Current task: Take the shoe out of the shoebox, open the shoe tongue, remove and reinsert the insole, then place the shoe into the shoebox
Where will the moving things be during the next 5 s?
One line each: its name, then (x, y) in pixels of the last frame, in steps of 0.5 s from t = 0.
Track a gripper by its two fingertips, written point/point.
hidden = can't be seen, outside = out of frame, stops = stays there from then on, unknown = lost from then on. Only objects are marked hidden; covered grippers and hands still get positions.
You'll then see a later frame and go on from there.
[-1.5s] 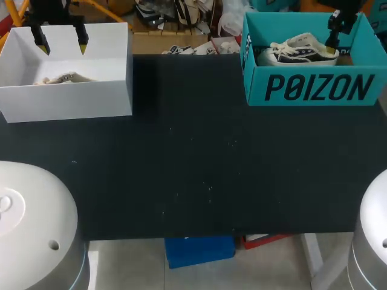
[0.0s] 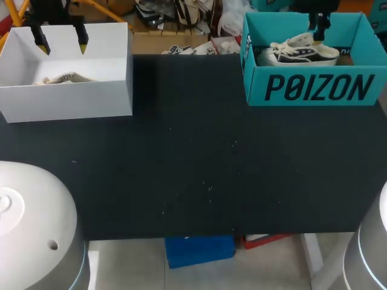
black and white sneaker: (298, 56) (298, 56) (298, 56) (298, 56) (298, 56) (305, 47) (310, 38) (310, 33) (294, 44) (250, 87) (218, 119)
insole with blue underside: hidden hidden hidden hidden hidden hidden hidden hidden hidden (231, 111) (218, 123)
robot's right gripper: (313, 45)/(310, 32) (307, 50)/(305, 42) (303, 57)/(301, 50) (302, 66)/(300, 59) (300, 65)/(300, 65) (305, 54)/(305, 54) (315, 41)/(315, 41) (317, 33)/(317, 32) (299, 48)/(299, 48) (247, 99)/(247, 98) (218, 132)/(218, 131)

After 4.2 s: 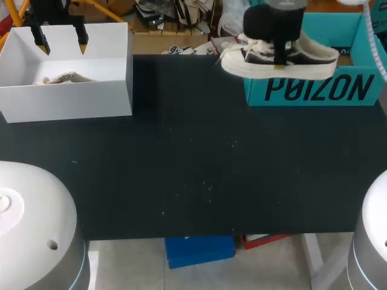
black and white sneaker: (279, 58) (231, 106) (209, 127) (200, 139) (190, 153) stops
insole with blue underside: hidden (231, 111) (210, 132) (200, 143) (192, 156) stops
robot's right gripper: (279, 67)/(279, 67) (232, 116)/(232, 116) (211, 138)/(211, 137) (199, 147)/(200, 147) (192, 161)/(192, 157) (194, 158)/(196, 134) (202, 140)/(206, 115) (217, 138)/(218, 112) (219, 139)/(220, 113) (216, 139)/(217, 113) (230, 147)/(229, 120)

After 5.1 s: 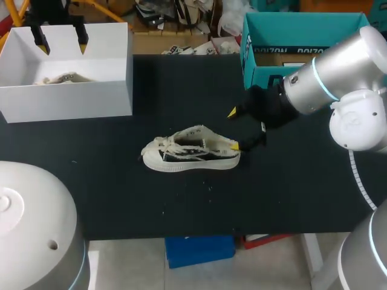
robot's left gripper: (49, 52)/(81, 52) (49, 52)/(81, 52) (49, 52)/(81, 52) (49, 52)/(81, 52) (49, 52)/(81, 52) (51, 53)/(82, 54) (87, 64)/(121, 66) (88, 66)/(121, 69) (115, 75)/(148, 80) (144, 92)/(177, 96) (144, 91)/(177, 95)
robot's right gripper: (230, 148)/(229, 122) (228, 155)/(227, 130) (229, 161)/(228, 137) (225, 163)/(225, 139) (222, 166)/(222, 143) stops

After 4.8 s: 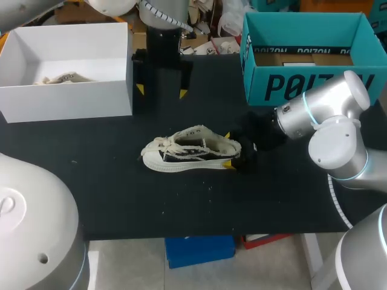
robot's left gripper: (145, 91)/(177, 96) (157, 103)/(190, 107) (174, 115)/(206, 123) (181, 126)/(211, 136) (181, 135)/(210, 145) (179, 140)/(207, 150) (187, 143)/(197, 148) (192, 140)/(192, 140) (184, 130)/(185, 130) (174, 129)/(175, 129) (164, 137)/(165, 137)

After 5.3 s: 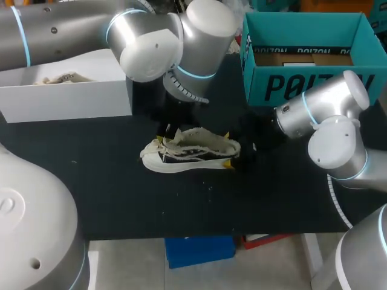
robot's left gripper: (161, 141)/(161, 141) (157, 145)/(157, 145) (150, 138)/(167, 142) (162, 113)/(186, 124) (192, 121)/(194, 123) (195, 124)/(195, 124) (201, 129)/(201, 129) (201, 131)/(201, 131) (199, 140)/(199, 140) (202, 147)/(202, 147) (204, 154)/(204, 154)

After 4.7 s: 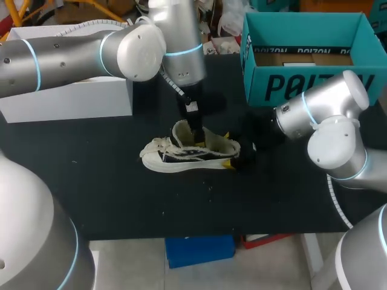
robot's left gripper: (203, 150)/(203, 150) (204, 157)/(204, 157) (206, 162)/(206, 162) (207, 164)/(207, 164) (206, 160)/(206, 166) (200, 159)/(201, 166) (196, 160)/(197, 167) (193, 152)/(194, 163) (191, 157)/(191, 158) (193, 155)/(193, 157) (191, 150)/(191, 152)

